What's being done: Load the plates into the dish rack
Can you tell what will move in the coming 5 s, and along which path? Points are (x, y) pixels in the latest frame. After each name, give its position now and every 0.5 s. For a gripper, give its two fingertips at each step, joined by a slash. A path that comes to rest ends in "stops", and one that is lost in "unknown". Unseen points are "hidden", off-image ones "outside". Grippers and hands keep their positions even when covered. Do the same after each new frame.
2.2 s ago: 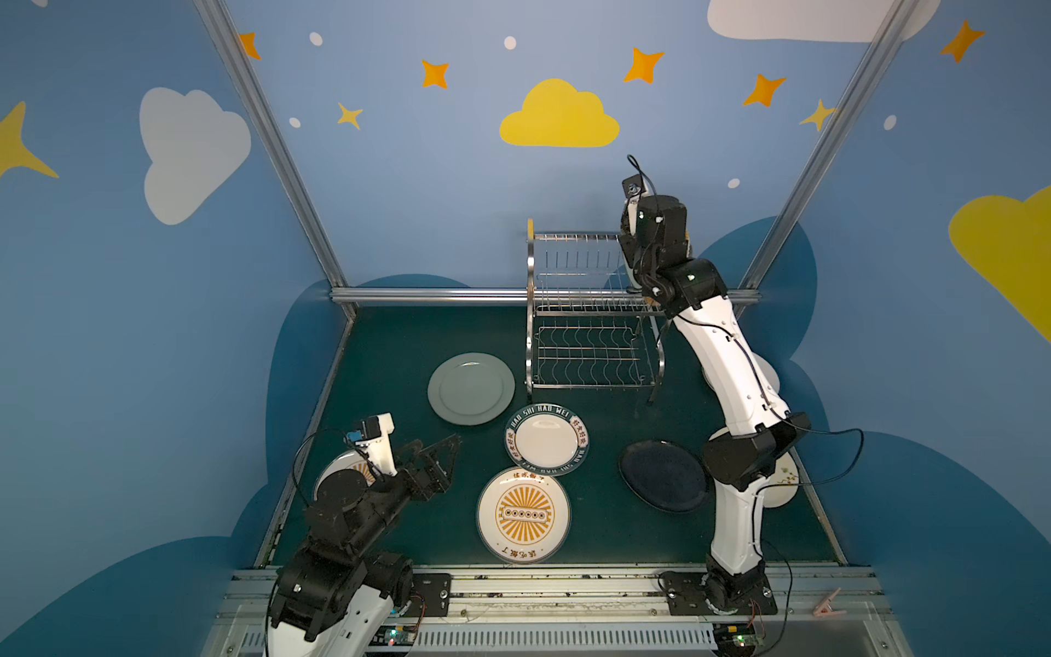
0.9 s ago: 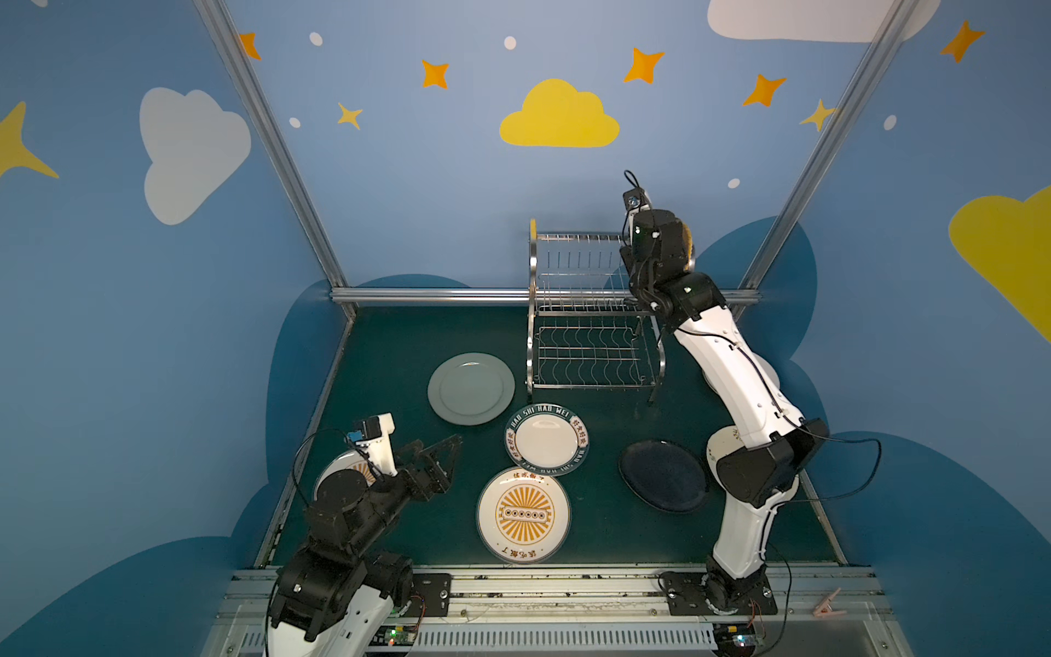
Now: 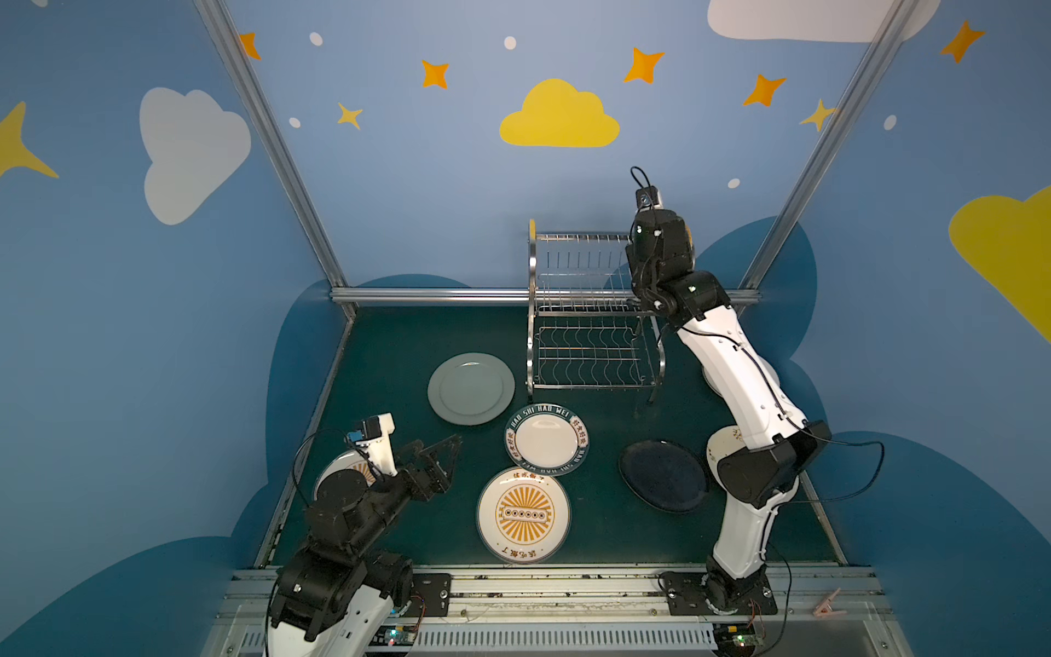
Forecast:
robot's left gripper: (425, 438)/(458, 437) (425, 438)/(458, 437) (425, 438)/(458, 437) (424, 438)/(458, 437) (427, 439)/(462, 435) (449, 447)/(484, 438) (490, 450)/(517, 438) (503, 442)/(522, 433) (506, 441)/(518, 433) (513, 438)/(522, 430) (518, 436)/(523, 432)
robot's right gripper: (666, 236)/(667, 236) (665, 237)/(676, 235) (657, 237)/(676, 232) (645, 235)/(684, 228) (631, 298)/(679, 290) (614, 400)/(654, 389) (594, 424)/(629, 413) (586, 417)/(621, 408) (580, 423)/(614, 414) (568, 433)/(598, 421) (566, 431)/(596, 418)

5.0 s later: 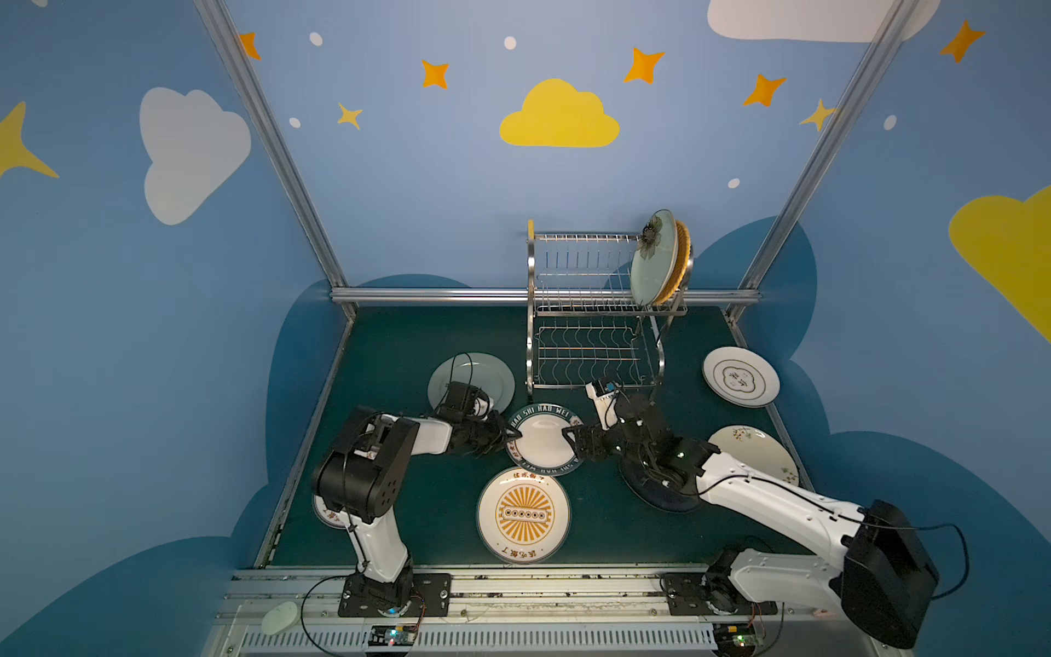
white plate with green lettered rim: (545, 440) (547, 434) (550, 431) (556, 425) (566, 388) (577, 391) (578, 395) (581, 402) (590, 402) (602, 335) (615, 268)
robot's left gripper: (518, 436)/(523, 432) (523, 431)/(524, 431) (524, 425)/(525, 424) (526, 419)/(527, 418) (537, 385)/(538, 384) (545, 391)/(546, 391) (547, 391)/(548, 390) (549, 395)/(550, 395) (540, 396)/(558, 382) (495, 370)/(518, 360) (487, 364)/(514, 362)
robot's right gripper: (566, 431)/(596, 418) (568, 427)/(600, 415) (584, 420)/(619, 411) (624, 396)/(662, 396) (650, 384)/(686, 390) (613, 390)/(635, 400) (603, 395)/(614, 402) (615, 399)/(617, 402) (630, 409)/(631, 410) (643, 376)/(643, 376) (656, 266)/(657, 266)

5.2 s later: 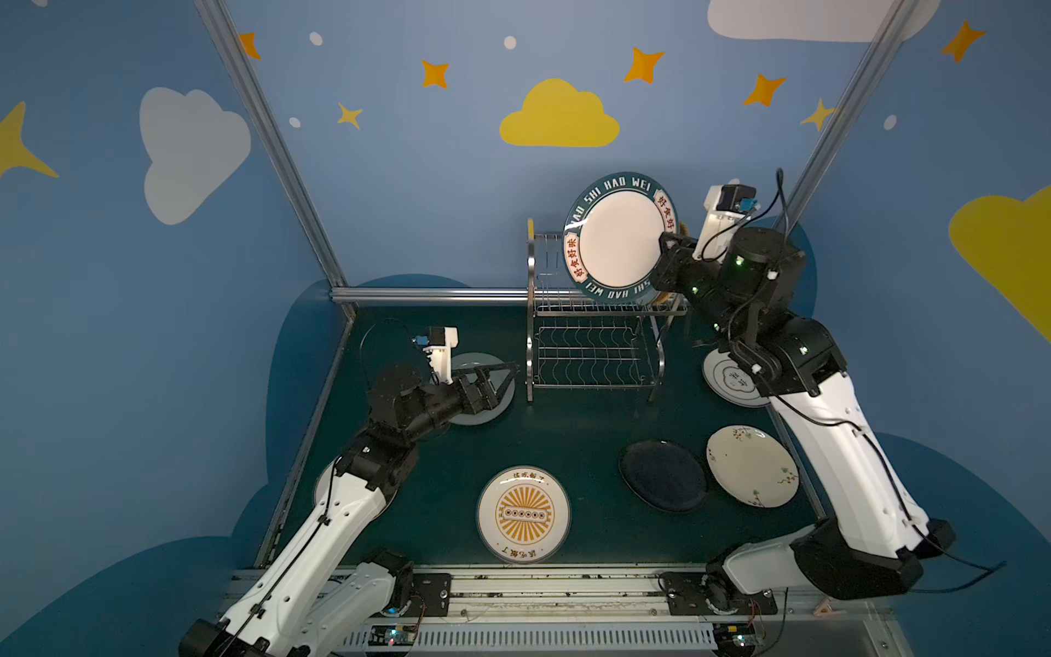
white plate with green lettered rim: (621, 237) (632, 230) (639, 238) (641, 244) (636, 249) (633, 252) (633, 254) stops
robot's left gripper: (490, 365)/(517, 364) (497, 366)/(522, 366) (505, 369)/(528, 371) stops
robot's right gripper: (662, 236)/(663, 236) (676, 219)/(676, 219) (668, 226)/(669, 226) (667, 228)/(668, 228) (663, 235)/(663, 235) (659, 238)/(660, 238) (658, 240)/(659, 240) (652, 236)/(653, 236) (650, 237)/(651, 237) (650, 243)/(651, 243) (653, 246)/(654, 246)

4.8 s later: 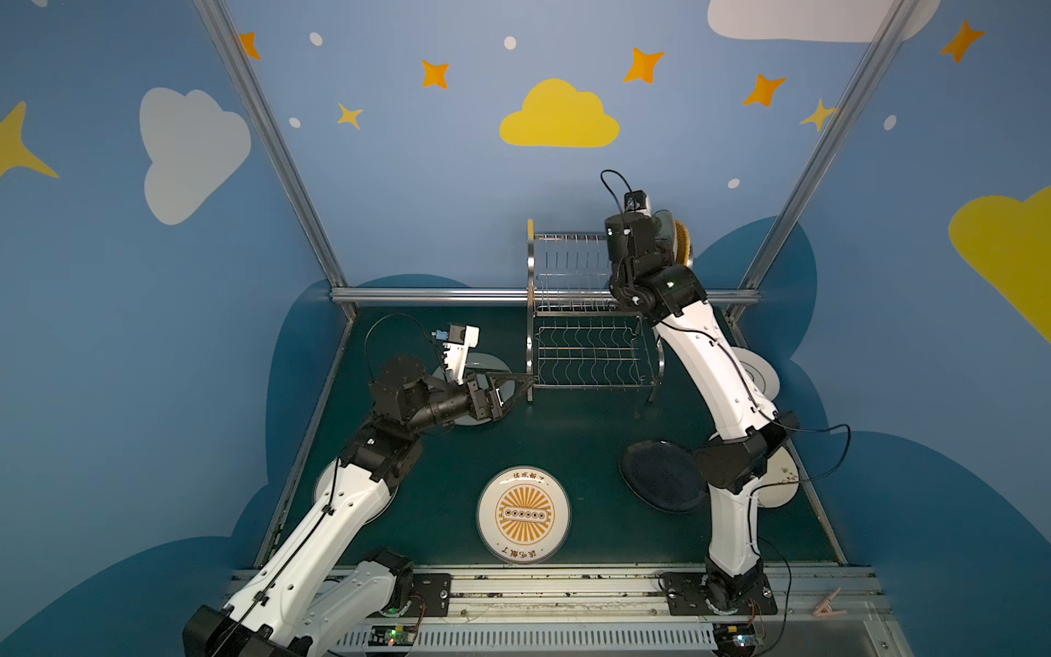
robot's left gripper: (512, 370)/(533, 376) (512, 369)/(533, 376) (512, 369)/(533, 376) (512, 369)/(533, 376) (512, 369)/(533, 376) (512, 370)/(534, 377) (512, 370)/(534, 376) (515, 374)/(538, 378) (515, 385)/(545, 387) (447, 441)/(474, 415) (449, 448)/(466, 417)
robot's right gripper: (650, 245)/(651, 245) (653, 246)/(654, 246) (647, 257)/(653, 256) (643, 259)/(658, 256) (641, 261)/(658, 258) (636, 256)/(669, 251) (629, 255)/(675, 248) (637, 306)/(688, 298) (613, 412)/(651, 401) (589, 441)/(622, 432) (573, 446)/(602, 438)

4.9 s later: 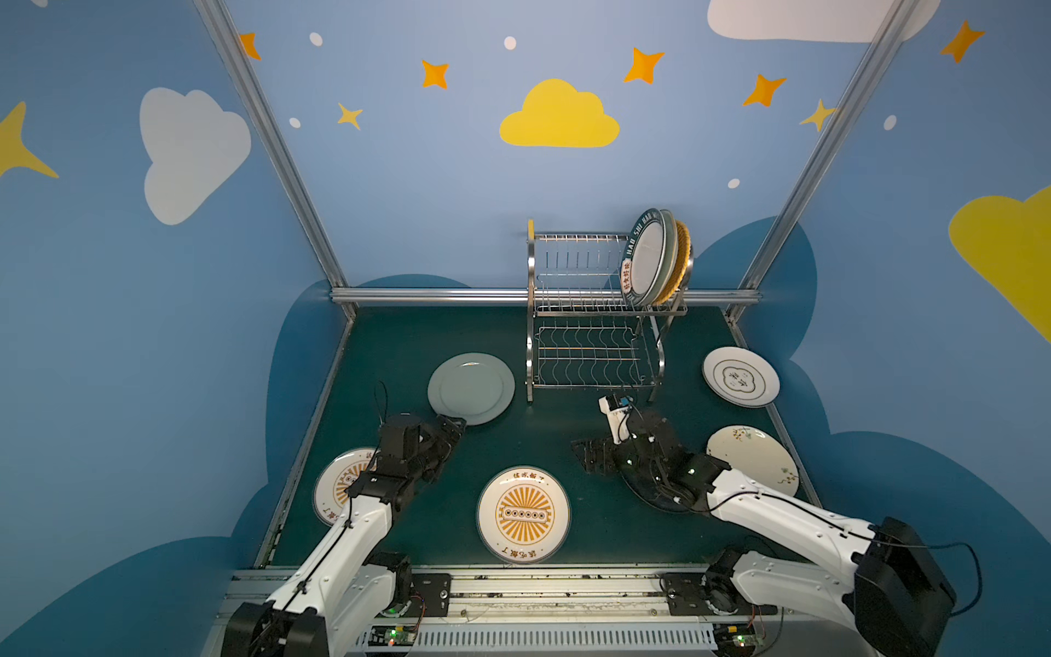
plain grey-green plate: (471, 389) (471, 389) (471, 389) (472, 387) (474, 382) (474, 377) (472, 377) (468, 401) (453, 396) (486, 397) (499, 404)
robot's left gripper: (448, 449)/(466, 418) (446, 445)/(459, 415) (455, 422)/(462, 397) (461, 408)/(462, 391) (462, 404)/(462, 392) (462, 397)/(462, 394) (460, 399)/(460, 398) (454, 420)/(455, 419) (439, 419)/(439, 418) (464, 422)/(464, 421) (483, 431)/(483, 431)
robot's right gripper: (573, 445)/(603, 437) (569, 448)/(598, 439) (559, 451)/(583, 439) (555, 453)/(576, 440) (559, 450)/(582, 436) (561, 451)/(584, 437) (562, 451)/(585, 437) (566, 451)/(591, 437) (568, 446)/(593, 435) (570, 413)/(592, 409) (552, 390)/(575, 394)

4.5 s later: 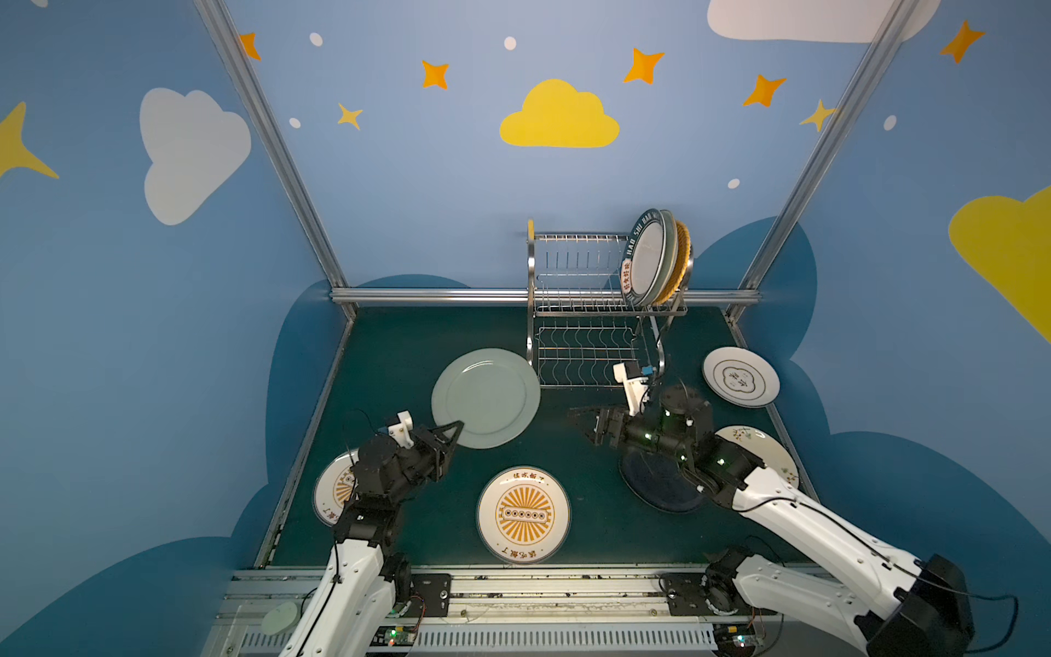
plain grey-green plate: (486, 397) (499, 404) (510, 409) (516, 411) (521, 412) (546, 387) (571, 326) (605, 265) (626, 250) stops
robot's left gripper: (464, 422)/(464, 421) (483, 431)/(483, 431) (485, 432)/(485, 431) (484, 430)/(484, 429) (480, 436)/(483, 418) (446, 429)/(464, 415) (420, 443)/(453, 433) stops
robot's right gripper: (570, 413)/(592, 409) (552, 390)/(575, 394) (542, 394)/(554, 398) (540, 397)/(544, 399) (549, 403)/(549, 404) (581, 388)/(582, 388) (610, 318)/(611, 318) (643, 258)/(644, 258) (669, 230)/(670, 230) (656, 237)/(658, 237) (656, 235)/(658, 235)

